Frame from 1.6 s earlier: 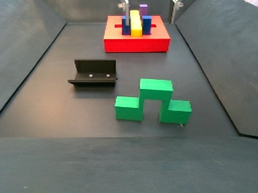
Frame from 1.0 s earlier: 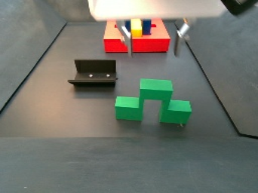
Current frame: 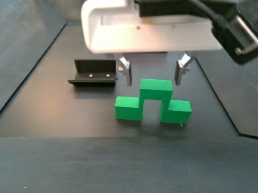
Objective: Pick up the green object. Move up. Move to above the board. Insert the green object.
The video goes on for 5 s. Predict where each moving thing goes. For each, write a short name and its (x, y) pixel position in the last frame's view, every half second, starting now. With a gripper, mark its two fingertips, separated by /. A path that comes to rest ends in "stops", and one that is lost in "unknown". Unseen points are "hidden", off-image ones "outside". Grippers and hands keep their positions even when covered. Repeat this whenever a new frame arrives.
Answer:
green arch-shaped block: (153, 101) (153, 101) (153, 101) (154, 101) (156, 101) (157, 101) (160, 98) (157, 95) (161, 76) (166, 54) (171, 31)
gripper: (130, 82)/(174, 82) (134, 90)/(176, 90) (135, 98)/(175, 98) (138, 102)/(177, 103) (139, 98)/(178, 99) (140, 96)/(180, 97) (150, 93)/(167, 94) (147, 89)/(165, 90) (146, 88)/(164, 88) (148, 75)/(167, 76) (156, 21)/(182, 22)

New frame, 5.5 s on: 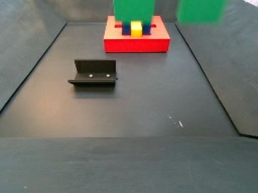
green arch-shaped block: (168, 6) (157, 1) hidden hidden hidden (144, 0) (135, 1) (134, 2) (135, 4) (136, 4) (137, 3)

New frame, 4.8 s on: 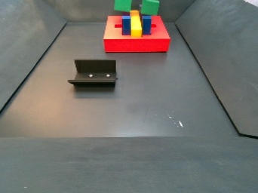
green arch-shaped block: (137, 3) (137, 3) (137, 4) (138, 6) (139, 7) (137, 7) (136, 8) (136, 11) (135, 14) (135, 15) (136, 15)
gripper: outside outside outside outside outside outside (130, 0)/(140, 1) (130, 6)/(139, 6) (129, 7)/(139, 8) stops

